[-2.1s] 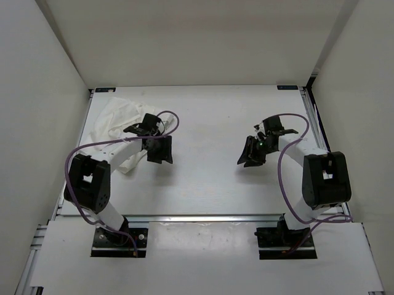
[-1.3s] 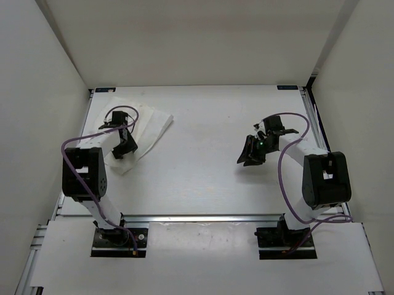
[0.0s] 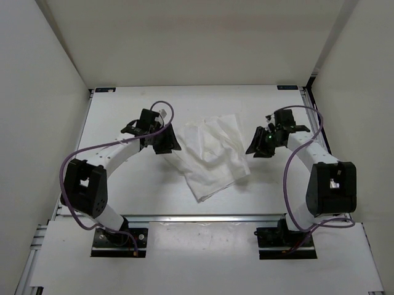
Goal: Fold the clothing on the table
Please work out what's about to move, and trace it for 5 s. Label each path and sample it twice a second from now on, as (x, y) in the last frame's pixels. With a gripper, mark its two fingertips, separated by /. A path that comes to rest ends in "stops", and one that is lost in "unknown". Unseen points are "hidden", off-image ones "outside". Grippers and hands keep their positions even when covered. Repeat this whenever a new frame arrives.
white pleated skirt: (208, 155) (211, 154) (210, 153) (210, 152) (210, 152) (210, 152) (216, 152) (214, 150) (214, 146) (218, 143) (222, 144)
robot's left gripper: (172, 151)/(180, 148) (173, 169)/(181, 166) (171, 140)/(171, 140) (176, 136)/(176, 136) (176, 157)/(176, 157) (174, 157)/(174, 157) (185, 171)/(189, 170) (198, 177)/(201, 175) (181, 165)/(184, 162) (181, 170)/(184, 167) (181, 170)/(184, 168)
robot's right gripper: (247, 153)/(253, 155) (255, 142)/(261, 146) (247, 150)/(253, 153) (247, 160)/(254, 162) (247, 156)/(255, 156) (247, 160)/(247, 160) (255, 148)/(255, 148) (250, 148)/(250, 148) (239, 114)/(239, 114) (265, 131)/(275, 131) (268, 135)/(273, 135)

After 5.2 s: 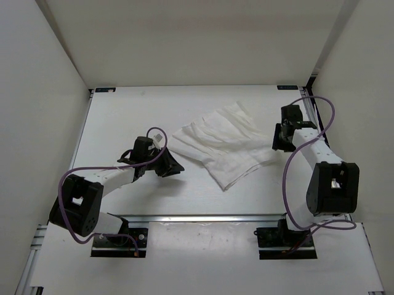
white pleated skirt: (223, 144) (223, 144) (223, 144) (223, 144) (223, 145) (224, 146) (207, 150) (216, 147) (225, 155) stops
robot's left gripper: (180, 171)/(184, 169) (179, 173)/(182, 171) (178, 175)/(181, 173) (177, 174)/(180, 172) (177, 171)/(180, 169) (179, 174)/(183, 172) (172, 169)/(175, 167) (173, 173)/(176, 170) (190, 176)/(193, 174) (199, 176)/(204, 170) (204, 181)/(209, 173)
robot's right gripper: (276, 149)/(284, 150) (270, 153)/(279, 154) (273, 152)/(281, 152) (271, 153)/(271, 153) (228, 132)/(228, 132) (273, 161)/(273, 161) (209, 145)/(209, 145) (265, 141)/(265, 141) (268, 175)/(268, 175) (265, 172)/(265, 172) (262, 172)/(262, 172)

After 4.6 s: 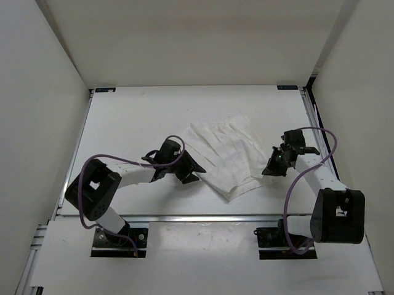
white pleated skirt: (225, 157) (222, 156) (217, 154) (212, 152) (208, 151) (208, 151) (208, 150) (210, 127) (214, 127) (203, 160) (205, 157)
robot's left gripper: (199, 178)/(205, 171) (204, 181)/(209, 174) (210, 181)/(210, 181) (173, 155)/(173, 155) (171, 175)/(174, 170) (173, 187)/(178, 178) (184, 180)/(184, 180) (175, 134)/(175, 134) (182, 139)/(182, 139) (168, 114)/(168, 114) (178, 140)/(178, 140)
robot's right gripper: (264, 173)/(264, 173) (262, 172)/(262, 172) (262, 172)/(262, 172) (248, 178)/(248, 178) (253, 182)/(253, 182) (253, 179)/(253, 179) (254, 179)/(254, 179) (250, 147)/(250, 147) (254, 134)/(254, 134) (264, 126)/(264, 126) (255, 143)/(255, 143)

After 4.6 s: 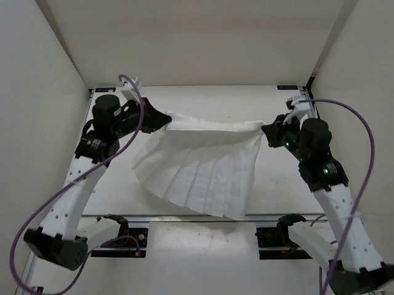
white pleated skirt: (201, 166) (205, 156) (209, 145) (211, 152) (210, 165) (211, 156) (213, 149) (213, 158) (212, 156) (211, 149) (210, 147)
robot's left gripper: (170, 117)/(170, 117) (181, 124)/(181, 124) (174, 100)/(174, 100) (172, 189)/(172, 189) (164, 190)/(164, 190) (169, 154)/(169, 154) (167, 152)/(167, 152) (166, 161)/(166, 161) (178, 142)/(178, 142) (176, 125)/(181, 118) (174, 126)/(174, 126)
robot's right gripper: (264, 126)/(264, 126) (258, 133)/(258, 133) (261, 103)/(261, 103) (248, 193)/(248, 193) (243, 200)/(243, 200) (250, 175)/(250, 175) (249, 164)/(249, 164) (248, 178)/(248, 178) (249, 162)/(249, 162) (261, 126)/(263, 129) (247, 143)/(262, 151)

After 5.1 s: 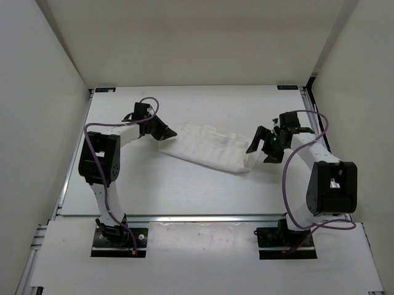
white pleated skirt: (210, 147) (208, 148) (205, 149) (200, 150) (201, 152) (208, 156) (208, 154) (197, 151) (191, 151) (186, 152) (184, 152)
robot's left gripper: (176, 134)/(176, 134) (178, 138)/(178, 138) (169, 146)/(169, 146) (164, 153)/(164, 153) (163, 155)/(163, 155) (185, 164)/(185, 164) (182, 164)/(182, 164) (180, 162)/(180, 162) (174, 161)/(174, 161) (150, 136)/(150, 136) (161, 159)/(170, 150)
robot's right gripper: (247, 152)/(263, 160) (246, 157)/(259, 166) (242, 156)/(256, 165) (238, 151)/(249, 159) (233, 152)/(233, 152) (255, 159)/(255, 159) (228, 139)/(228, 139) (192, 137)/(192, 137) (173, 141)/(176, 144) (184, 115)/(187, 120) (213, 145)/(222, 148)

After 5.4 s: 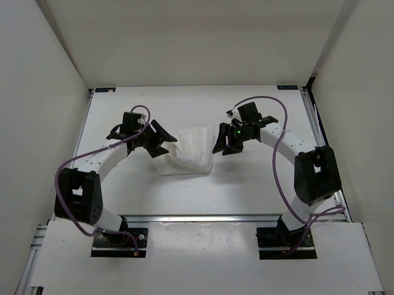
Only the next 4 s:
white pleated skirt: (184, 152) (181, 149) (176, 143) (168, 145) (167, 144) (172, 139) (174, 137) stops
robot's left gripper: (169, 151)/(176, 141) (178, 151)/(178, 151) (166, 128)/(166, 128) (144, 160)/(144, 160) (144, 147)/(144, 147) (153, 130)/(153, 130) (156, 133)/(163, 127) (125, 122)/(132, 115) (142, 170)/(155, 162)
robot's right gripper: (213, 152)/(222, 154) (215, 151)/(224, 153) (215, 152)/(223, 154) (213, 149)/(214, 149) (194, 151)/(197, 151) (189, 136)/(192, 136) (190, 140)/(193, 141) (207, 140)/(210, 141) (232, 153)/(236, 156)

